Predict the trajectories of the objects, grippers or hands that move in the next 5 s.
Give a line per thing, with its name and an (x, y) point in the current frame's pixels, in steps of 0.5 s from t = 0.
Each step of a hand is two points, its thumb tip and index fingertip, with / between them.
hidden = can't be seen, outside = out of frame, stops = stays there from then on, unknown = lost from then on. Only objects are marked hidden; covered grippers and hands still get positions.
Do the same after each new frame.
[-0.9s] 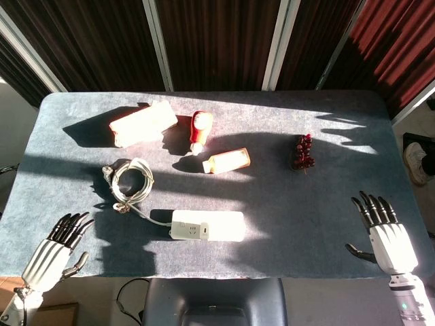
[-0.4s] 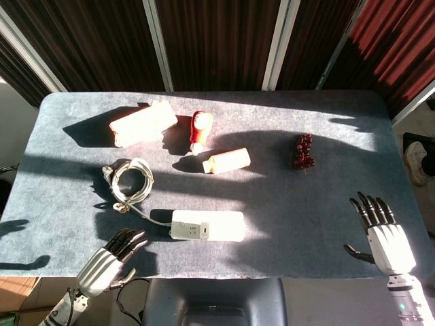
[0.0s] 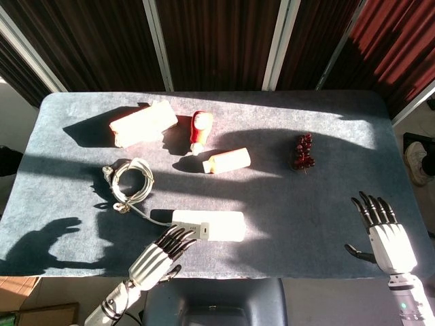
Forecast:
white power strip with cord: (207, 225) (207, 225) (207, 225) (207, 226) (208, 228) (210, 231) (212, 233) stops
small white USB charger: (205, 230) (205, 230) hidden hidden hidden hidden hidden hidden hidden (186, 228) (144, 216)
left robot hand: (180, 266)/(196, 240) (205, 253)/(222, 229) (213, 247)/(230, 223) (211, 242)/(227, 219) (213, 243)/(226, 223) (214, 246)/(225, 228) (216, 248)/(227, 230) (218, 249)/(229, 231) (219, 247)/(230, 229) (198, 232)/(210, 212) (152, 219)/(159, 196)
right robot hand: (345, 244)/(351, 198) (344, 246)/(349, 198) (345, 246)/(351, 198) (346, 246)/(352, 198) (336, 251)/(337, 204) (295, 263)/(282, 223) (253, 259)/(234, 235) (244, 260)/(224, 238) (243, 260)/(224, 239) (252, 255)/(235, 231) (281, 248)/(267, 218)

